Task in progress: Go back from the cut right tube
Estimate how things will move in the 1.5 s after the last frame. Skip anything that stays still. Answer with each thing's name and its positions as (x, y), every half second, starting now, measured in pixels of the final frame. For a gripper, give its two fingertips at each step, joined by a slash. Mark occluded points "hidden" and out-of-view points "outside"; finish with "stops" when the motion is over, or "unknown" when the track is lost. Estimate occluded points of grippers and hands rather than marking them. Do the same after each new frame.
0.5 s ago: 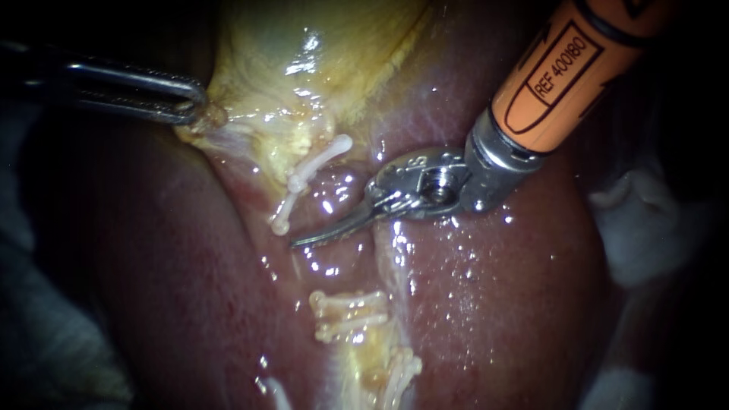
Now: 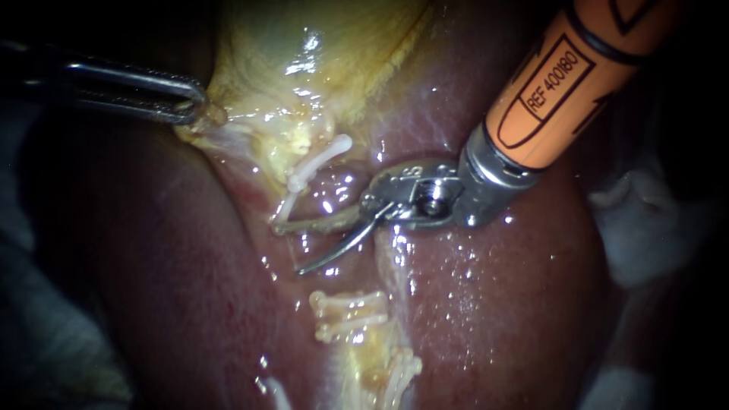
left gripper: (206, 97)/(198, 117) (205, 95)/(197, 116) (212, 96)/(203, 118) (223, 99)/(214, 120)
right gripper: (277, 229)/(297, 273) (339, 210)/(351, 277) (413, 197)/(418, 272) (437, 197)/(440, 271)

